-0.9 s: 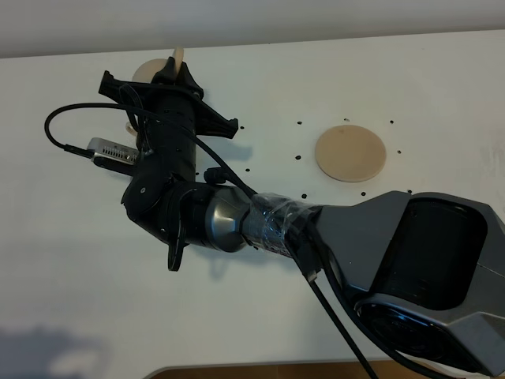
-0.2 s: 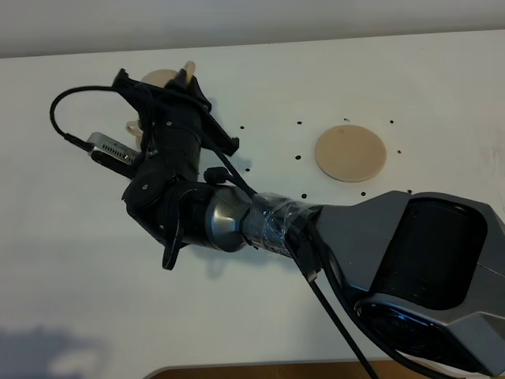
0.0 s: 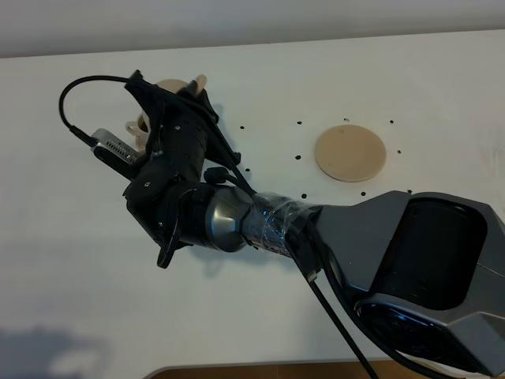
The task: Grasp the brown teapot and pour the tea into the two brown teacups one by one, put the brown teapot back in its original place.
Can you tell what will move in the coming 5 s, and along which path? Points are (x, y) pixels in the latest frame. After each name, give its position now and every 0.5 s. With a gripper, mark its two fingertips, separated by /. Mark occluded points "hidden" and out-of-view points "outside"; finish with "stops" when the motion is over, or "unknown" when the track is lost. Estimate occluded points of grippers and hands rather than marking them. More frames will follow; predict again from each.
brown teapot: (174, 105) (185, 122) (195, 148) (196, 169) (194, 181) (209, 164) (277, 116) (331, 100) (347, 136) (352, 142) (350, 144)
black robot gripper: (193, 82)/(204, 90) (213, 104)/(222, 115) (226, 155)/(230, 144) (232, 180)/(239, 170) (227, 198)/(236, 190) (239, 185)/(251, 180) (300, 144)/(313, 138) (351, 129)/(364, 123) (365, 165)/(379, 160) (369, 171)/(383, 166) (366, 174)/(380, 169)

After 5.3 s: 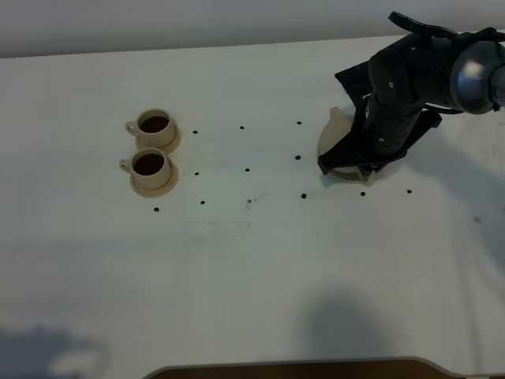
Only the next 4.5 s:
black robot gripper: (365, 175)/(378, 171) (367, 186)/(394, 176) (378, 204)/(423, 187) outside outside outside outside outside outside outside

